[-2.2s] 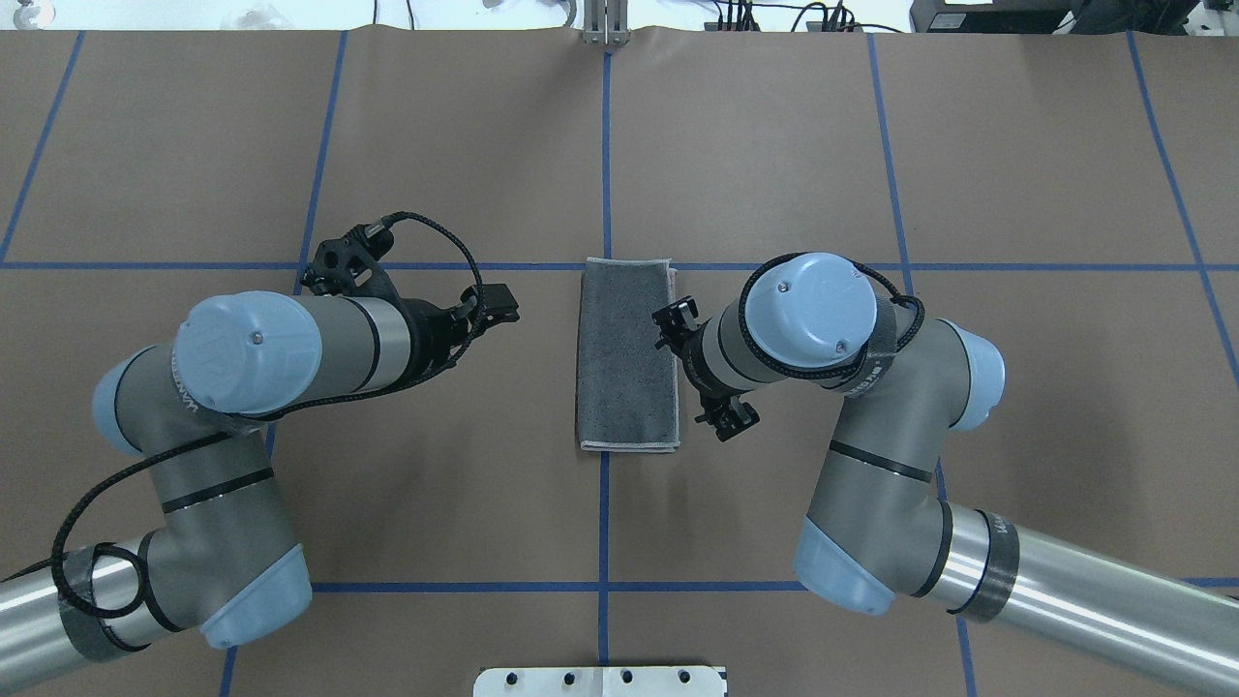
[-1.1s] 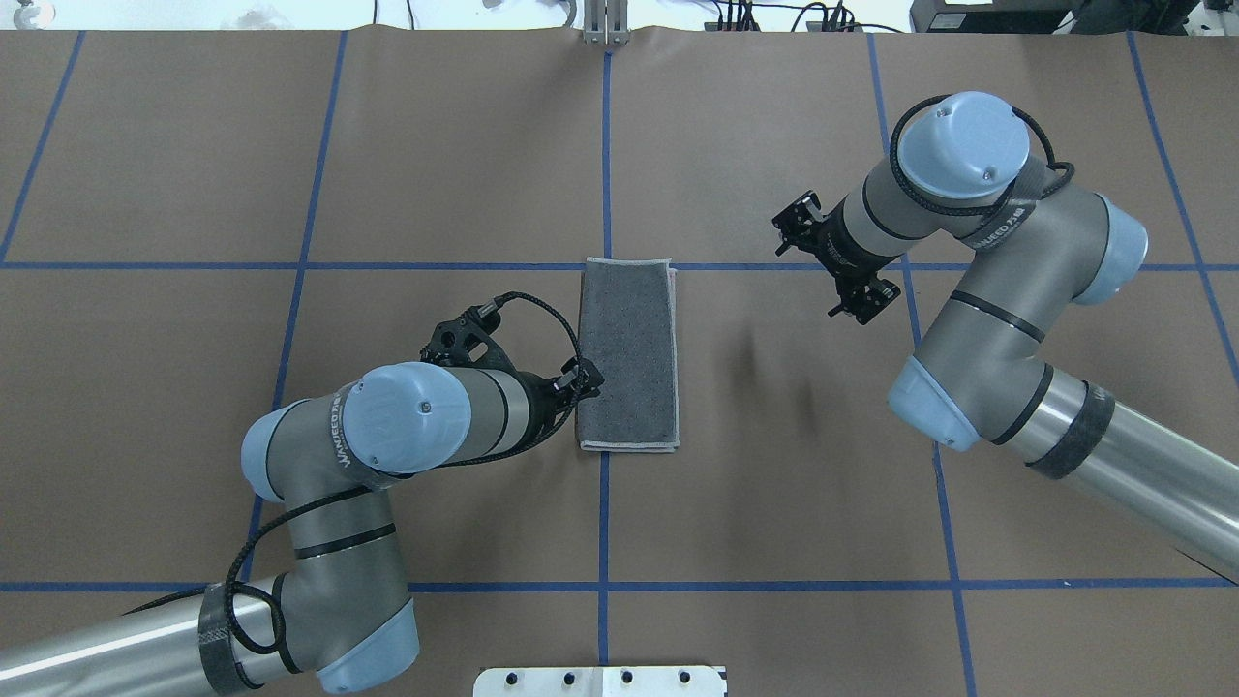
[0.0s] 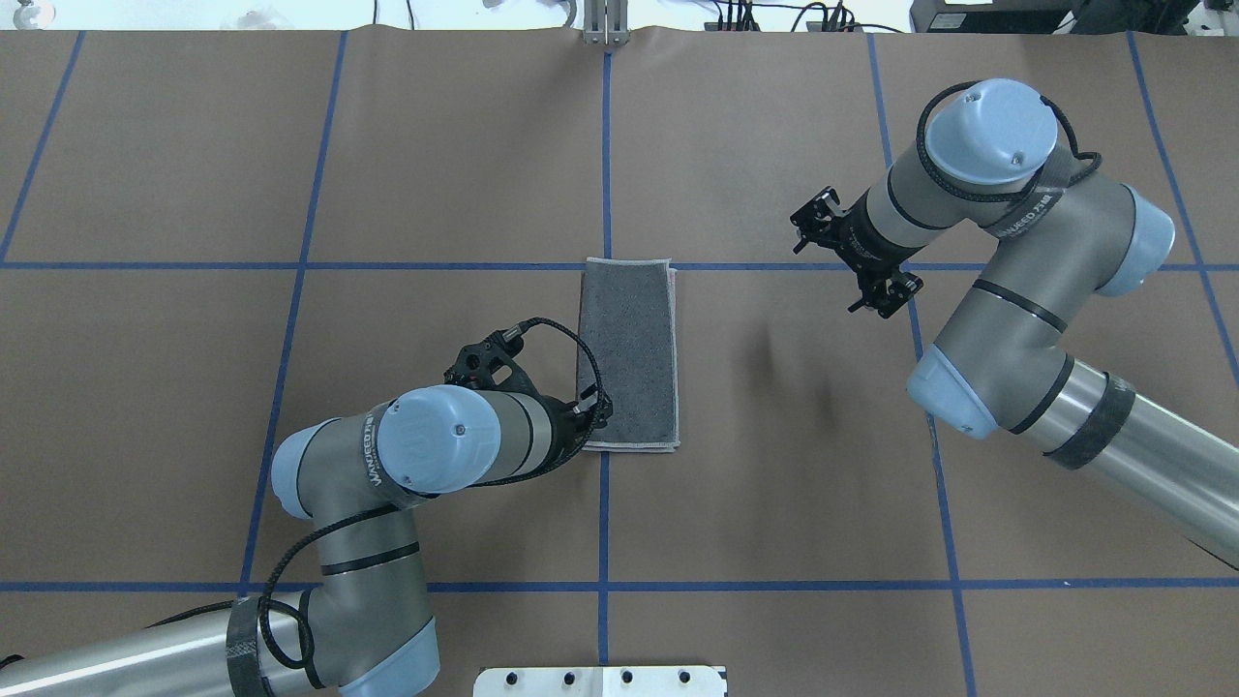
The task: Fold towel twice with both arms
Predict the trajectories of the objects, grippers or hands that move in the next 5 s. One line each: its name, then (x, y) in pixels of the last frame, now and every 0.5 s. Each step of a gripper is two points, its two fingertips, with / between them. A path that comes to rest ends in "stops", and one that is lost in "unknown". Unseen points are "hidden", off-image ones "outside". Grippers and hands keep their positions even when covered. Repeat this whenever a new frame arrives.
gray towel with pink underside: (629, 356) (629, 356) (629, 356) (629, 356) (629, 355) (629, 353) (630, 347) (633, 328) (636, 308) (637, 294) (637, 280)
robot's left gripper: (577, 441)/(604, 420) (581, 439)/(605, 421) (581, 441)/(605, 423) (578, 444)/(602, 426) (591, 437)/(595, 434) (597, 434)/(598, 434) (612, 392)/(612, 392) (619, 333)/(620, 332) (631, 280)/(632, 280) (646, 253)/(647, 253) (649, 234)/(650, 233)
robot's right gripper: (801, 252)/(852, 305) (803, 253)/(853, 305) (802, 252)/(852, 305) (801, 252)/(851, 305) (800, 252)/(851, 305) (801, 252)/(851, 305) (803, 251)/(853, 304) (823, 248)/(874, 302) (845, 249)/(896, 301) stops

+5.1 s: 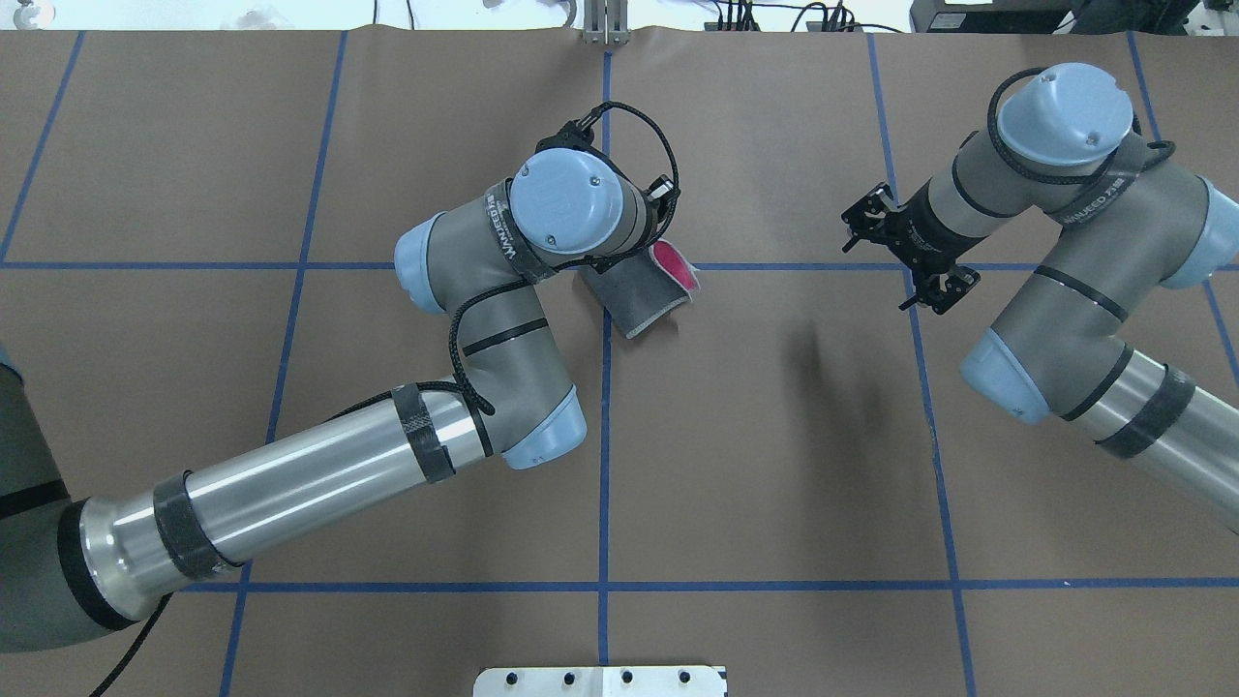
robot's left gripper: (649, 231)/(649, 231) (646, 220)/(647, 219) (648, 214)/(649, 213) (644, 213)/(645, 212) (619, 218)/(659, 176) (613, 212)/(660, 161) (610, 234)/(656, 186) (608, 247)/(654, 199) (617, 243)/(664, 193) (615, 282)/(662, 235) (613, 257)/(661, 208)

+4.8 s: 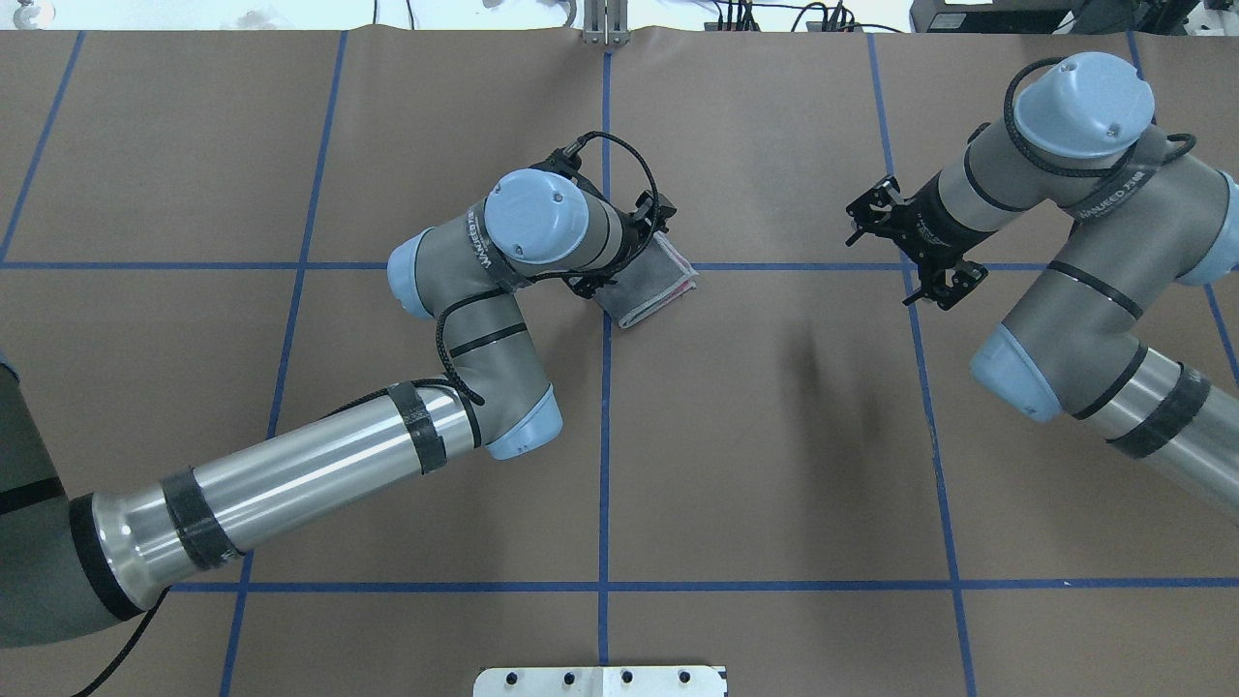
robot's left gripper: (615, 276)/(662, 229) (604, 234)/(651, 184) (592, 237)/(638, 188) (585, 243)/(631, 195) (581, 246)/(626, 199) (578, 248)/(623, 201) (588, 233)/(634, 184) (506, 225)/(560, 173) (216, 306)/(295, 293) outside/(50, 335) outside
robot's right gripper: (853, 245)/(906, 298) (853, 246)/(906, 299) (853, 246)/(905, 299) (853, 244)/(905, 298) (853, 243)/(906, 297) (853, 244)/(906, 297) (856, 240)/(909, 294) (888, 204)/(940, 261) (986, 199)/(1054, 235) (1157, 208)/(1231, 218) outside

